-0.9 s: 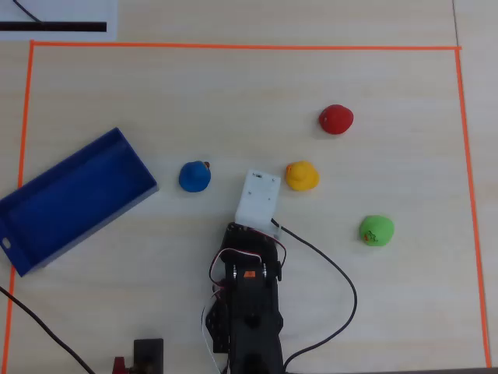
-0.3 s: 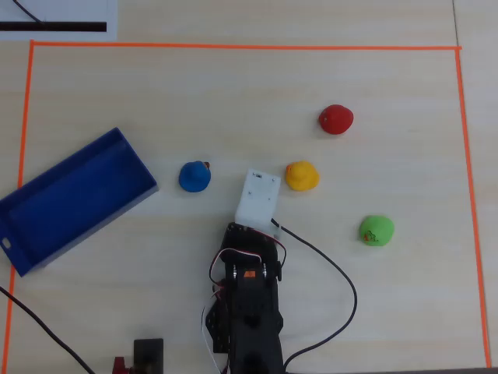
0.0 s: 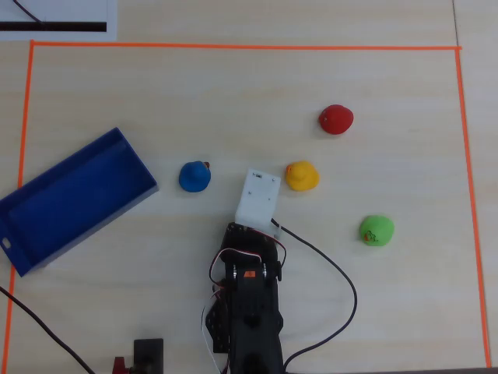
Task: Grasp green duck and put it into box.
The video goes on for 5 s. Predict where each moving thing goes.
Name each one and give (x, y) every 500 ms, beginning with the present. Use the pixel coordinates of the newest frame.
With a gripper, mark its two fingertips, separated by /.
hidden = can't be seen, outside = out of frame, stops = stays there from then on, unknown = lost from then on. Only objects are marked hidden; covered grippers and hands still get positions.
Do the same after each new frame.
green rubber duck: (377, 231) (377, 231) (377, 231) (377, 231) hidden hidden hidden (377, 231) (377, 231) (377, 232) (357, 196)
gripper: (245, 230)/(240, 229) (245, 230)/(240, 229) (245, 230)/(240, 229) (265, 216)/(261, 214) (369, 178)/(349, 154) (424, 223)/(407, 197) (408, 245)/(388, 217) (390, 249)/(369, 221) (382, 245)/(361, 217) (379, 242)/(375, 236) (386, 232)/(383, 227)

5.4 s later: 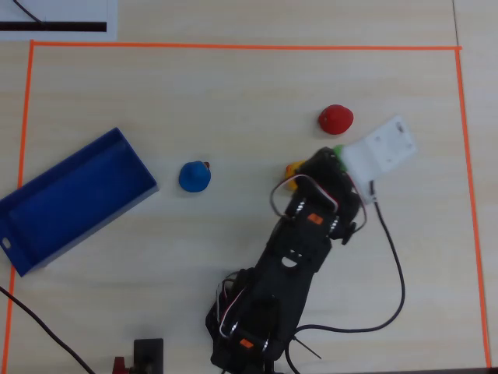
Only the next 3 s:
green rubber duck: (337, 161) hidden hidden hidden (57, 198) stops
gripper: (340, 164)/(337, 158) (153, 188)/(147, 185) (119, 191)/(113, 189) (113, 207)/(78, 200) (212, 168)/(212, 168) (242, 199)/(242, 199) (242, 231)/(240, 230)

